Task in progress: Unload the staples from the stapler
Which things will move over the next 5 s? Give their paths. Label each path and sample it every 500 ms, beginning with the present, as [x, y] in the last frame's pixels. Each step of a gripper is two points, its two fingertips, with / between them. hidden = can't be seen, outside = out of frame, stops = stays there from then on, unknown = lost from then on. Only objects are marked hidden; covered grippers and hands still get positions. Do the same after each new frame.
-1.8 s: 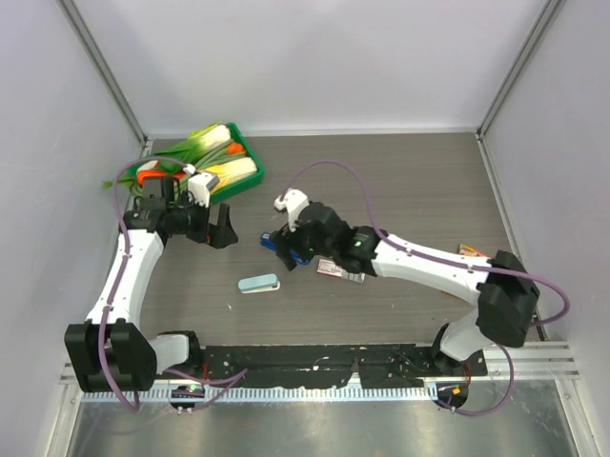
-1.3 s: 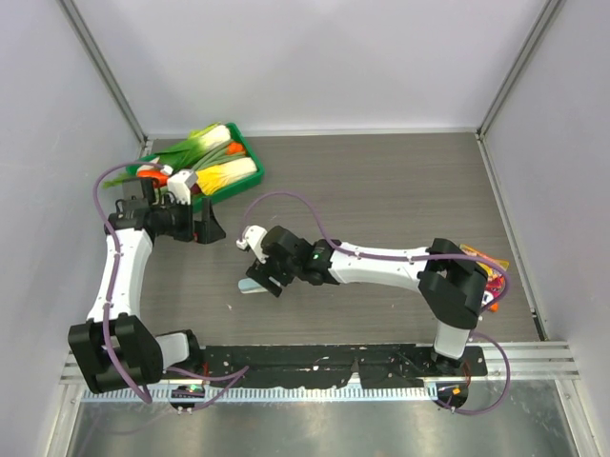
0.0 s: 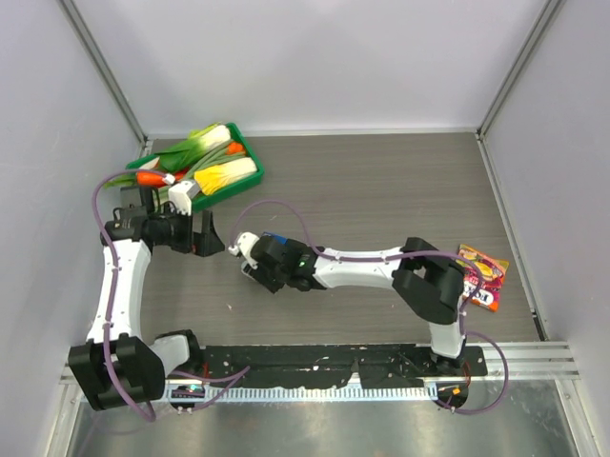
light blue stapler: [256, 272] [252, 245] [253, 245] [253, 246] [257, 250] [267, 258] [272, 260] [258, 246] [241, 242] stops
robot's left gripper: [198, 240]/[224, 246] [219, 247]/[240, 261] [223, 250]/[242, 267] [237, 260]/[243, 268] [234, 263]/[236, 266] [240, 263]/[242, 266] [245, 261]/[247, 264] [243, 240]/[258, 261] [189, 222]/[219, 234] [194, 227]/[223, 239] [196, 234]/[225, 245]
robot's right gripper: [265, 280]/[271, 270] [257, 256]/[267, 250] [259, 258]/[268, 254] [258, 261]/[267, 257] [264, 270]/[273, 265] [277, 279]/[286, 274] [284, 280]/[292, 275] [263, 251]/[272, 245] [246, 249]/[255, 243] [241, 251]/[250, 245] [235, 249]/[257, 232]

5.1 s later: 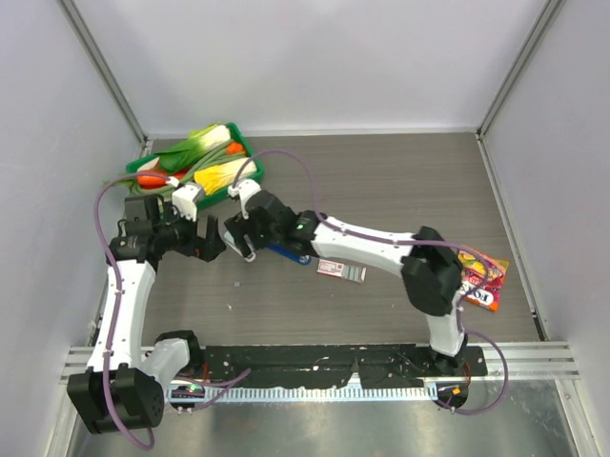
dark blue and black stapler: [285, 248] [288, 249] [291, 250] [292, 241] [291, 231] [295, 232] [302, 243] [309, 254] [318, 261] [299, 227] [283, 222]
robot's left gripper: [197, 235]/[225, 246] [217, 241]/[243, 256] [225, 241]/[251, 257] [246, 247]/[269, 265] [262, 241]/[281, 261] [268, 248]/[280, 263] [272, 254]/[275, 257] [273, 251]/[275, 253] [279, 245]/[280, 248] [267, 232]/[269, 235] [263, 220]/[272, 229]
robot's right gripper: [239, 243]/[261, 225] [280, 256]/[300, 238] [288, 248]/[295, 241] [303, 243]/[313, 240] [300, 241]/[310, 239] [300, 237]/[309, 235] [306, 253]/[315, 251] [321, 269]/[330, 266] [328, 275]/[337, 272] [309, 248]/[319, 245] [285, 220]/[294, 216]

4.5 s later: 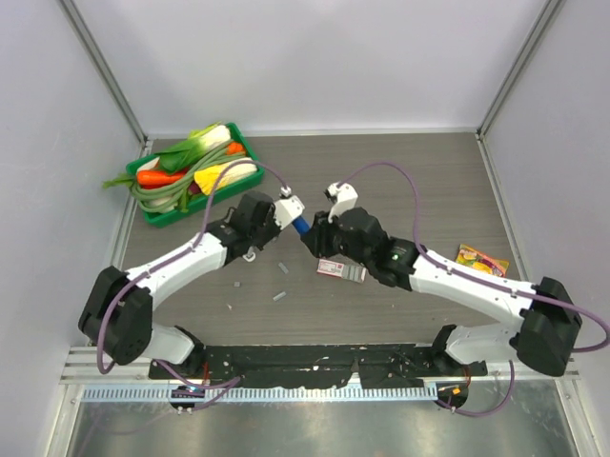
dark blue and black stapler: [297, 224] [282, 222] [279, 223] [283, 233] stops
silver staple strip: [279, 296] [279, 296] [279, 296] [279, 296] [279, 296] [279, 296] hidden hidden hidden hidden [282, 269]
robot's left gripper: [266, 228]/[269, 232] [260, 219]/[271, 231] [236, 218]/[261, 236] [232, 236]/[257, 254] [231, 238]/[255, 257] [230, 238]/[255, 257] [230, 239]/[255, 258] [229, 244]/[254, 262] [227, 246]/[252, 265] [229, 246]/[252, 266] [230, 215]/[246, 251]
robot's right gripper: [303, 238]/[313, 235] [282, 219]/[292, 215] [280, 227]/[289, 222] [275, 231]/[290, 220] [279, 242]/[294, 231] [286, 299]/[294, 279] [284, 308]/[287, 287] [281, 304]/[283, 285] [279, 298]/[280, 289] [283, 297]/[285, 292] [284, 266]/[287, 263]

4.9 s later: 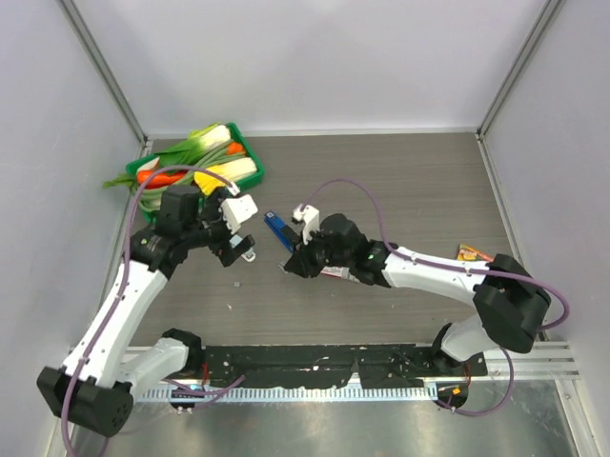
silver staple strip: [283, 268] [274, 269] [268, 266] [264, 265] [263, 265] [263, 267] [263, 267] [260, 268] hidden [262, 286] [266, 281]
robot's left gripper: [232, 216]/[250, 248] [248, 235]/[253, 269] [257, 237]/[260, 256] [261, 248]/[261, 261] [262, 252]/[262, 258] [262, 255]/[262, 261] [262, 261]/[262, 262] [256, 265]/[256, 267] [259, 265]/[259, 267] [260, 288]/[260, 291] [263, 282]/[263, 285]
robot's right gripper: [286, 268]/[288, 265] [276, 269]/[277, 267] [270, 264]/[271, 264] [265, 264]/[266, 264] [264, 264]/[264, 264] [263, 266]/[263, 266] [263, 264]/[263, 264] [276, 235]/[283, 231] [286, 249]/[294, 233] [278, 272]/[282, 253] [268, 289]/[269, 270]

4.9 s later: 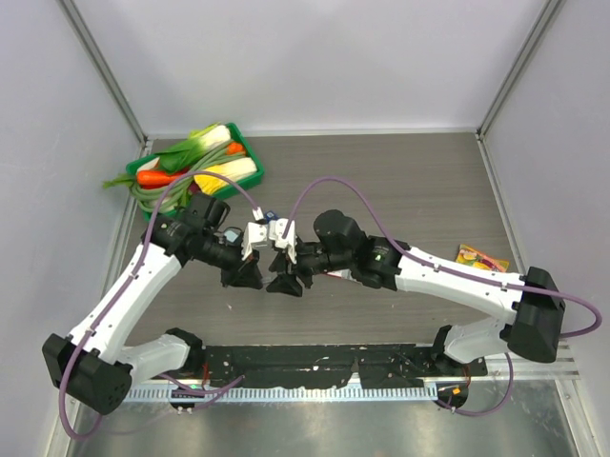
silver staple strip: [266, 281] [266, 280] [266, 280] [268, 280] [268, 281] [268, 282] [271, 279] [306, 266] [352, 250] hidden hidden
robot's left gripper: [262, 283]/[263, 286] [264, 282]/[264, 284] [264, 282]/[264, 285] [266, 281]/[266, 284] [265, 284]/[265, 287] [265, 285]/[265, 288] [266, 276]/[266, 290] [273, 241]/[279, 271] [310, 234]/[313, 262] [338, 242]/[342, 260] [339, 247]/[342, 261]
robot's right gripper: [268, 288]/[270, 268] [267, 286]/[268, 276] [264, 287]/[265, 273] [274, 289]/[277, 272] [272, 288]/[275, 272] [269, 286]/[271, 275] [270, 283]/[271, 277] [314, 267]/[318, 263] [355, 255]/[360, 253] [368, 265]/[374, 265] [366, 267]/[371, 266]

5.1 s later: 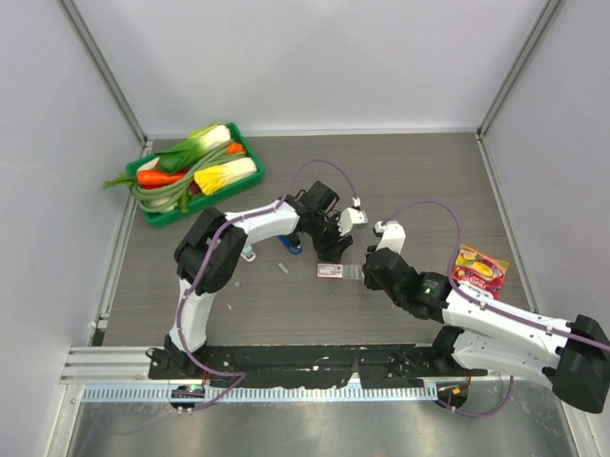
robot's left gripper: [336, 249]/[339, 262] [329, 247]/[333, 263] [326, 226]/[334, 245] [323, 233]/[330, 252] [319, 239]/[326, 258] [317, 240]/[324, 259] [318, 241]/[325, 260] [318, 241]/[325, 260] [322, 237]/[330, 255] [326, 235]/[335, 253] [327, 238]/[336, 256]
robot's right gripper: [365, 268]/[371, 267] [355, 271]/[360, 271] [351, 273]/[356, 272] [350, 272]/[355, 271] [349, 271]/[354, 270] [348, 271]/[353, 270] [344, 270]/[354, 267] [353, 267]/[353, 267] [355, 274]/[356, 274] stops

